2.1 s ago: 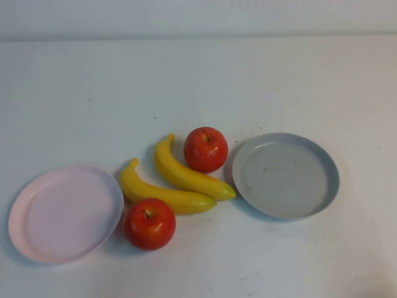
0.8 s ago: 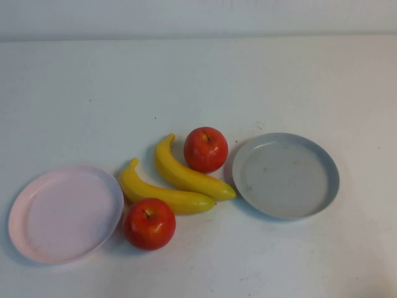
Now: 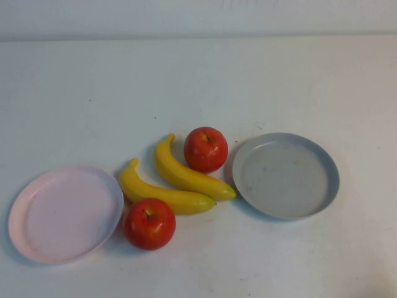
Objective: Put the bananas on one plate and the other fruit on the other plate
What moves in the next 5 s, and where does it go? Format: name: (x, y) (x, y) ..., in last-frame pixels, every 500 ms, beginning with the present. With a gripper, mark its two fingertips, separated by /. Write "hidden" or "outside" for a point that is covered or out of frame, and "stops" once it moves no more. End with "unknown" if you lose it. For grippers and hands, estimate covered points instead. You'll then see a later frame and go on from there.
red apple: (150, 224) (150, 224) (150, 224) (150, 224) (150, 224) (150, 224) (150, 224) (149, 224) (148, 224) (147, 220) (134, 202)
robot's left gripper: outside outside (95, 219)/(95, 219) (135, 252)/(135, 252) (134, 205)/(136, 207) (127, 206)/(157, 232) (142, 204)/(170, 236) (134, 199)/(164, 228) (135, 204)/(166, 231) (137, 207)/(165, 231) (129, 189)/(159, 212)

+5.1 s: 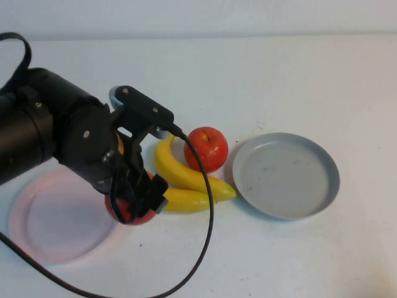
red apple: (131, 199) (73, 206) (68, 214) stops
red apple: (206, 150) (206, 150) (206, 150) (206, 150) (206, 150) (202, 149) (196, 149) (194, 149) (183, 145) (155, 139) (78, 167)
robot's left gripper: (120, 178)/(151, 202) (45, 180)/(81, 194) (53, 190)/(92, 205) (90, 136)/(130, 153) (184, 117)/(214, 137) (195, 118)/(224, 139) (194, 129)/(222, 149) (195, 133)/(218, 149) (194, 121)/(218, 138) (151, 111)/(179, 130) (22, 150)/(61, 160)

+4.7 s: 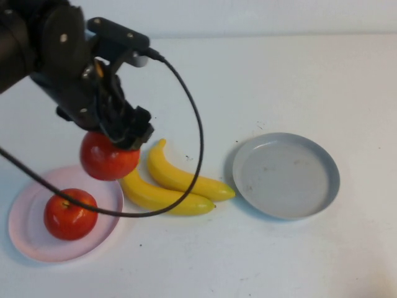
red apple: (71, 214) (71, 214) (75, 216) (87, 219) (87, 225) (71, 232) (81, 228) (77, 230) (74, 232) (78, 230) (78, 230)
red apple: (110, 153) (56, 175) (31, 190) (50, 192) (74, 174) (84, 181) stops
robot's left gripper: (103, 122)/(135, 139) outside/(34, 163) (17, 174)/(52, 176) (35, 179)/(75, 180) outside/(40, 145) outside outside outside outside outside outside

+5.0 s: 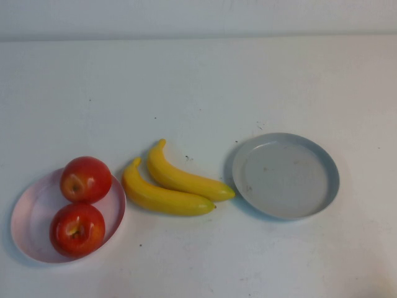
yellow banana: (184, 178) (184, 178) (184, 178) (184, 178) (184, 178) (184, 178) (184, 178) (184, 178) (185, 178) (188, 170) (254, 148)
robot's right gripper: outside outside outside outside outside (255, 181)/(255, 181) (188, 163)/(192, 157) (174, 189)/(183, 172) (179, 191)/(187, 173) (182, 187)/(190, 173) (229, 143)/(246, 135)

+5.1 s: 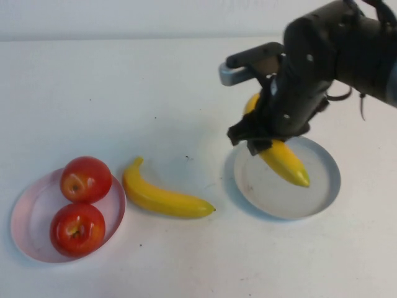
yellow banana: (270, 143) (298, 177) (292, 176) stops
yellow banana: (162, 197) (162, 197) (162, 197) (163, 194) (171, 182) (178, 169) (194, 160) (245, 165) (256, 167) (263, 175) (266, 179)
robot's right gripper: (254, 148)/(272, 141) (281, 178)/(299, 176) (276, 178)/(301, 175) (197, 188)/(209, 167) (165, 213)/(172, 191) (171, 215)/(177, 199) (189, 168)/(207, 160) (243, 178)/(261, 173) (244, 179)/(263, 174) (247, 187)/(271, 181) (247, 171)/(265, 167)

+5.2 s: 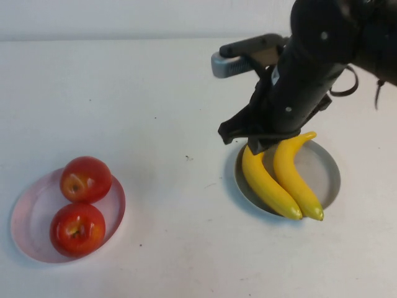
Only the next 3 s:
robot's right gripper: (255, 147)/(258, 146) (337, 159)/(337, 159) (350, 191)/(350, 191) outside outside outside outside

